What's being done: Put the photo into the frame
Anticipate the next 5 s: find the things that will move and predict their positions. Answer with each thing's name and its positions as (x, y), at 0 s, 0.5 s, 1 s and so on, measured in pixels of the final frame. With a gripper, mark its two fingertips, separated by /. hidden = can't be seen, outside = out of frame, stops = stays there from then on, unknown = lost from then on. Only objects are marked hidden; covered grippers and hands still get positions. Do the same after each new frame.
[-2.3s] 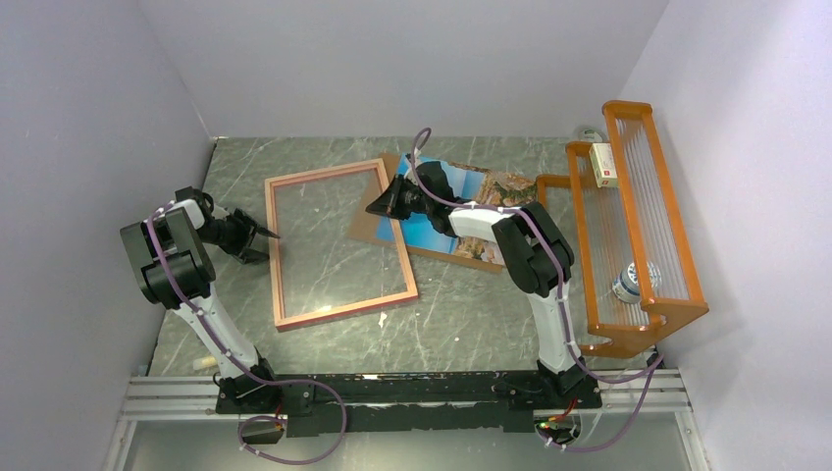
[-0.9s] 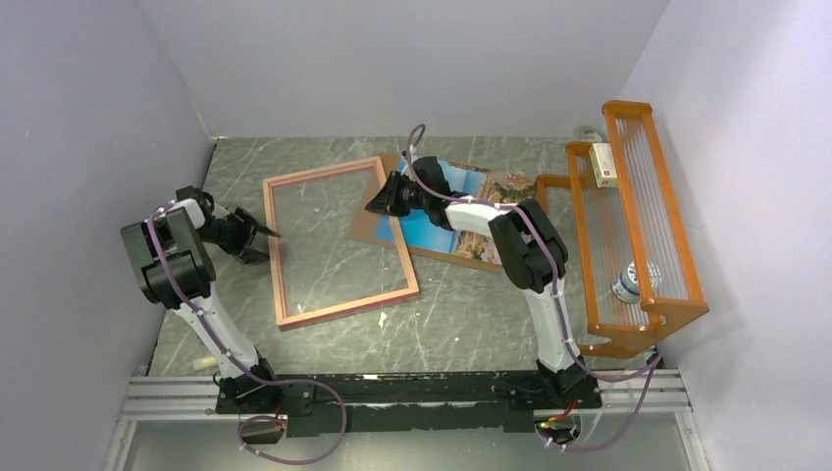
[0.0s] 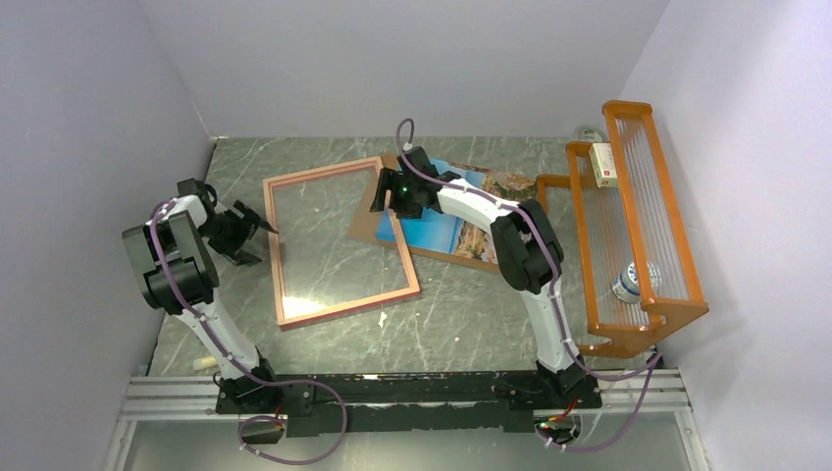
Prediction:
wooden picture frame: (335, 238) (335, 238) (331, 233) (314, 226) (299, 228) stops
robot's left gripper: (260, 259)/(275, 233) (259, 260)/(274, 235) (267, 249)/(279, 224) (253, 236)/(266, 213) (231, 236)/(246, 211) (237, 223)/(259, 201) (349, 197)/(372, 185) (403, 230)/(424, 222) stops
robot's right gripper: (373, 210)/(397, 215) (386, 216)/(410, 219) (378, 237)/(400, 240) (364, 227)/(383, 231) (351, 229)/(371, 233) (460, 189)/(485, 203) (501, 249)/(529, 268) (491, 262)/(512, 282) (486, 258)/(505, 278) (483, 242)/(500, 261) (486, 248)/(494, 257)

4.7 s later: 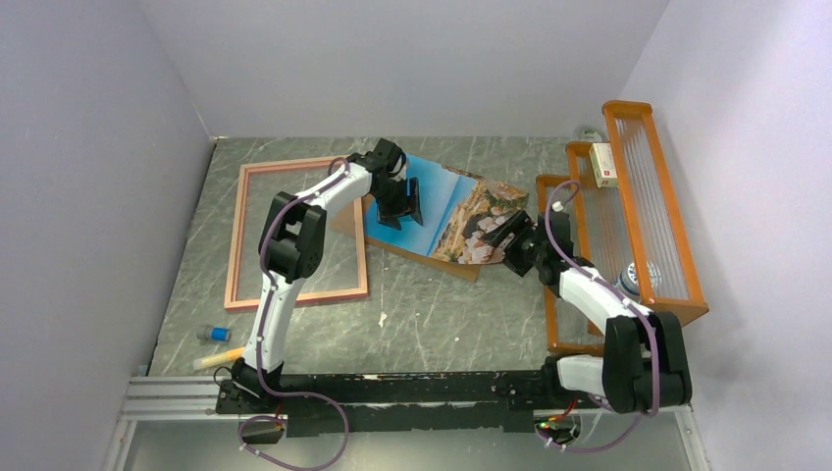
seaside photo print: (446, 212) (446, 210) (455, 194) (449, 167) (385, 195) (347, 216) (356, 214) (342, 212) (328, 212) (323, 218) (301, 216)
robot's left gripper: (399, 229)/(421, 224) (399, 228)/(421, 222) (369, 191)/(393, 180) (305, 173)/(331, 154) (240, 168)/(262, 143) (254, 198)/(268, 169) (265, 232)/(280, 202) (277, 228)/(285, 196) (282, 218)/(283, 188) (291, 210)/(291, 210) (260, 173)/(260, 173)
robot's right gripper: (483, 237)/(500, 256) (489, 243)/(490, 244) (500, 203)/(500, 203) (455, 152)/(455, 152) (357, 224)/(357, 224) (369, 246)/(369, 246) (386, 244)/(386, 244) (391, 241)/(391, 241) (389, 239)/(389, 239) (386, 234)/(387, 233) (388, 259)/(414, 224)

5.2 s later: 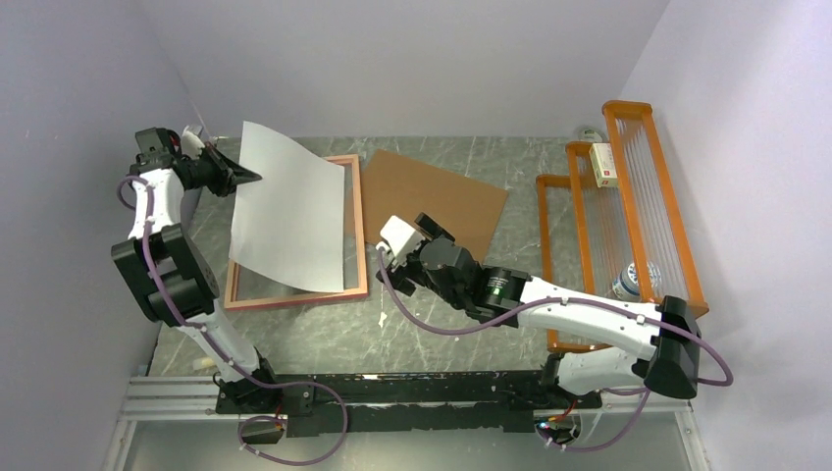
seaside photo print: (290, 215) (302, 228) stops
robot's left gripper: (260, 177)/(260, 177) (268, 198)/(268, 198) (262, 196)/(262, 196) (263, 203)/(268, 193) (238, 213)/(258, 190) (240, 220)/(260, 197) (284, 204)/(305, 185) (374, 225)/(399, 211) (386, 256)/(414, 245) stops
robot's right gripper: (393, 263)/(419, 229) (401, 263)/(428, 233) (401, 265)/(428, 235) (401, 267)/(427, 238) (401, 269)/(427, 241) (405, 261)/(434, 237) (429, 235)/(461, 227) (460, 189)/(491, 193) (472, 183)/(501, 182) (475, 191)/(503, 187) (479, 202)/(506, 201)

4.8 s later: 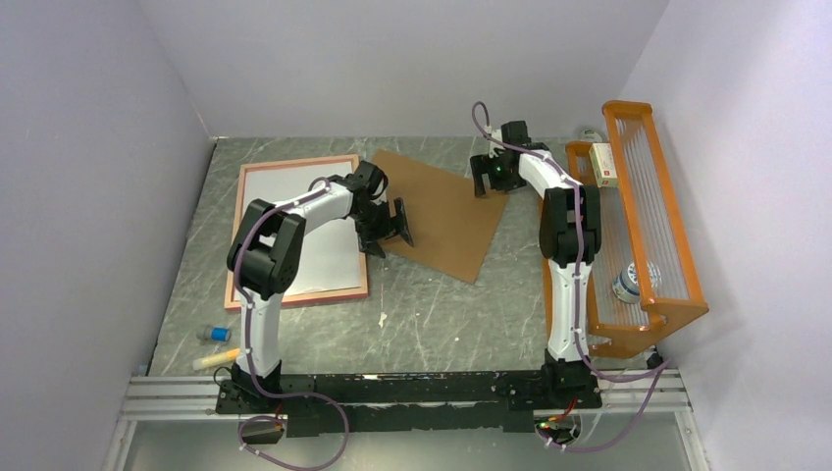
brown backing board: (425, 212) (432, 220) (438, 229) (439, 233) (442, 233) (447, 233) (446, 234) (445, 235) (443, 235) (425, 250) (410, 254)
robot's left gripper: (385, 256)/(412, 245) (388, 256)/(414, 243) (385, 256)/(411, 243) (385, 255)/(411, 243) (387, 255)/(412, 241) (391, 244)/(416, 230) (391, 227)/(413, 217) (384, 232)/(405, 224) (392, 217)/(411, 210) (367, 248)/(390, 240) (351, 256)/(380, 246)
robot's right gripper: (476, 197)/(503, 192) (484, 216)/(512, 219) (481, 240)/(511, 242) (479, 247)/(510, 249) (475, 237)/(504, 240) (481, 249)/(508, 254) (474, 257)/(501, 263) (466, 267)/(493, 273) (466, 278)/(494, 284) (454, 286)/(482, 290) (443, 283)/(470, 289)

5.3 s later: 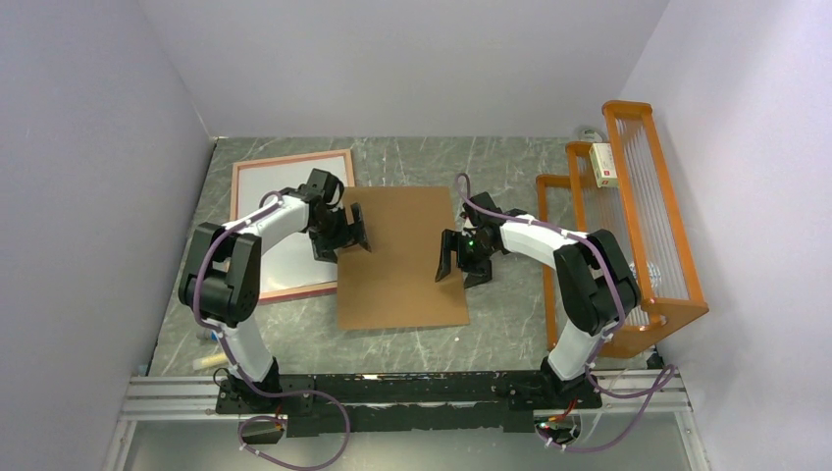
brown backing board: (400, 255) (403, 247) (405, 234) (406, 219) (408, 216) (412, 218) (414, 213) (423, 196) (457, 171) (443, 169) (424, 152)
robot's left gripper: (342, 261)/(371, 250) (346, 257)/(358, 249) (367, 212)/(367, 212) (368, 196)/(368, 196) (370, 195)/(370, 195) (371, 193)/(371, 193) (363, 194)/(376, 179) (309, 153)/(337, 134) (324, 196)/(345, 174) (357, 206)/(369, 179) (366, 192)/(370, 168)
robot's right gripper: (436, 279)/(462, 285) (435, 279)/(461, 285) (432, 268)/(459, 272) (409, 243)/(442, 230) (382, 282)/(412, 256) (410, 272)/(425, 258) (422, 255)/(423, 255) (433, 228)/(433, 228) (473, 186)/(474, 186) (478, 183)/(478, 183) (469, 175)/(469, 175)

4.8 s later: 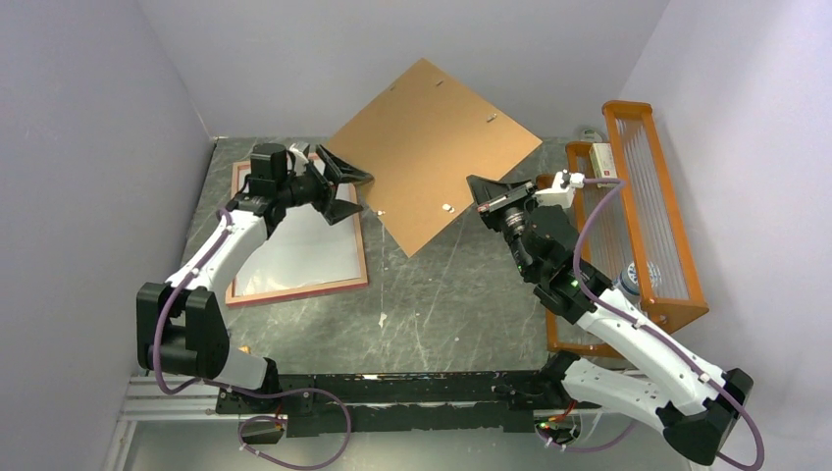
wooden picture frame: (295, 224) (295, 224) (295, 224) (295, 224) (295, 224) (295, 224) (295, 224) (295, 224) (296, 224) (300, 223) (340, 215)
seaside photo print: (295, 224) (295, 224) (295, 224) (295, 224) (295, 224) (295, 224) (295, 224) (295, 224) (296, 224) (300, 223) (340, 215)
brown backing board: (428, 155) (415, 147) (381, 132) (389, 173) (395, 165) (398, 156) (400, 159) (408, 168) (418, 179) (424, 177) (419, 191)
robot's left gripper: (362, 206)/(371, 176) (365, 155)/(365, 154) (341, 128)/(341, 128) (347, 160)/(347, 160) (349, 153)/(349, 153) (347, 143)/(347, 143) (338, 148)/(339, 140) (266, 168)/(285, 149) (218, 235)/(241, 211) (238, 228)/(256, 209) (277, 223)/(289, 208)
robot's right gripper: (472, 176)/(472, 176) (469, 180)/(469, 181) (475, 195)/(486, 217) (480, 167)/(505, 185) (453, 174)/(470, 183) (453, 168)/(456, 169) (454, 166)/(454, 166) (460, 170)/(460, 170) (464, 178)/(464, 178) (469, 177)/(469, 177) (463, 185)/(463, 185)

